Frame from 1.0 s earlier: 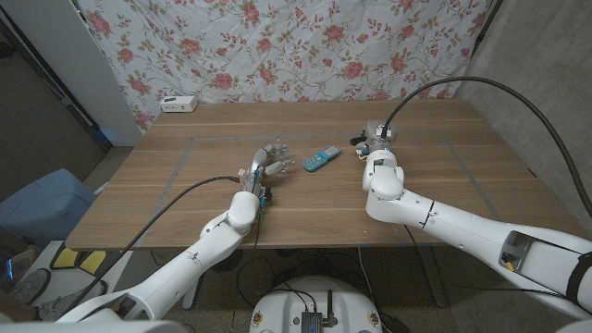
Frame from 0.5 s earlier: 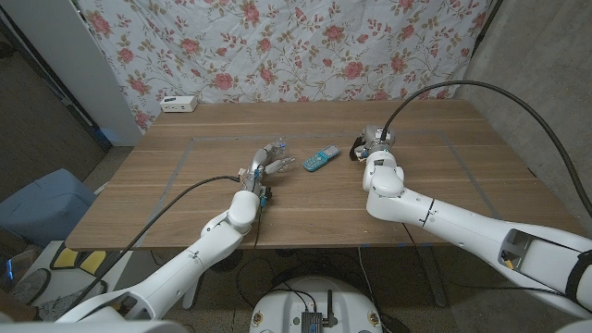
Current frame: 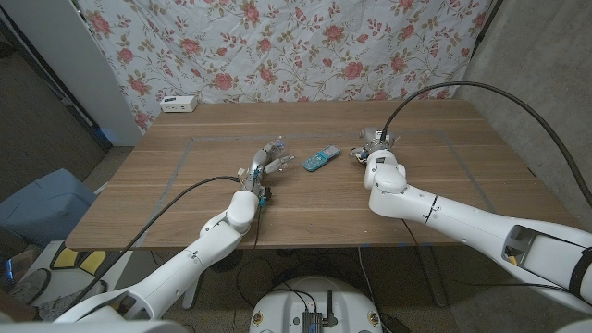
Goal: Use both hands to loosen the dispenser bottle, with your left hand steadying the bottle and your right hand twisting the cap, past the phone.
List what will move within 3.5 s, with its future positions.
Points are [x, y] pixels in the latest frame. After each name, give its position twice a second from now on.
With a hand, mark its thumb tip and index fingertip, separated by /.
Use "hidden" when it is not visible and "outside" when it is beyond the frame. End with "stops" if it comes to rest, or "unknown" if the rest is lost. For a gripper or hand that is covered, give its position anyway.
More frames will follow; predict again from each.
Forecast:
left robot hand: [294, 157]/[281, 139] [294, 157]/[280, 138] [293, 157]/[280, 138] [290, 156]/[276, 138] [286, 155]/[271, 138] [281, 153]/[266, 138] [274, 146]/[262, 133] [266, 138]/[258, 129]
right robot hand: [351, 154]/[360, 136] [348, 155]/[360, 134] [345, 156]/[360, 132] [343, 155]/[359, 130] [342, 152]/[357, 129] [339, 150]/[356, 127] [338, 142]/[355, 123] [336, 135]/[354, 120]

